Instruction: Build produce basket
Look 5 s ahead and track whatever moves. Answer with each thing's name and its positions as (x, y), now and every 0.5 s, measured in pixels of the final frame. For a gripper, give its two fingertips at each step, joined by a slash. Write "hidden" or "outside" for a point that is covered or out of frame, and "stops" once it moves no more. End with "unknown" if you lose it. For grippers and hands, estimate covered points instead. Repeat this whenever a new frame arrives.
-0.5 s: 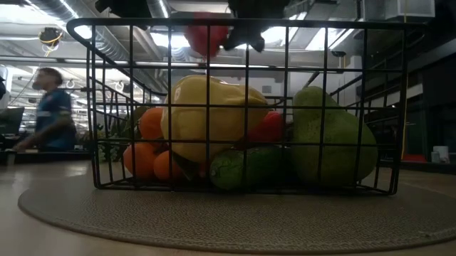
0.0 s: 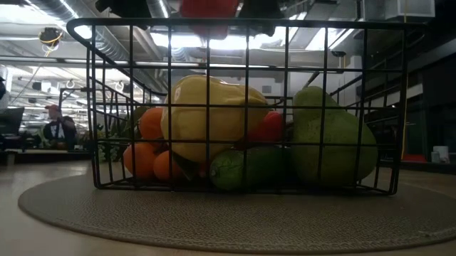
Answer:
red bell pepper: (209, 10) (244, 43) (278, 77) (306, 104) stops
robot's left gripper: (145, 31)/(151, 28) (147, 31)/(152, 28) (149, 30)/(153, 26) (150, 28)/(154, 23) (144, 20)/(148, 12) (127, 6)/outside (116, 1)/outside outside (98, 7)/outside (105, 24)/(92, 9) (106, 39)/(94, 26)
robot's right gripper: (231, 41)/(231, 42) (237, 23)/(237, 23) (286, 45)/(287, 46) (307, 40)/(315, 48) (287, 28)/(298, 42) outside outside outside outside outside/(339, 8) outside/(350, 7)

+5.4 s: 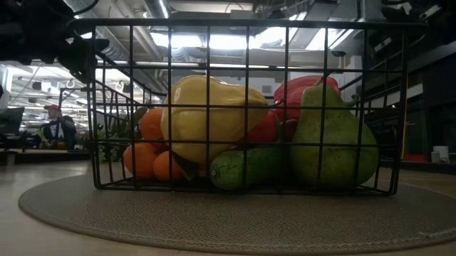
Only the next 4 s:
robot's right gripper: (379, 9)/(358, 27) (389, 18)/(364, 34) (424, 37)/(392, 51) (427, 17)/(395, 32) outside/(402, 8) stops

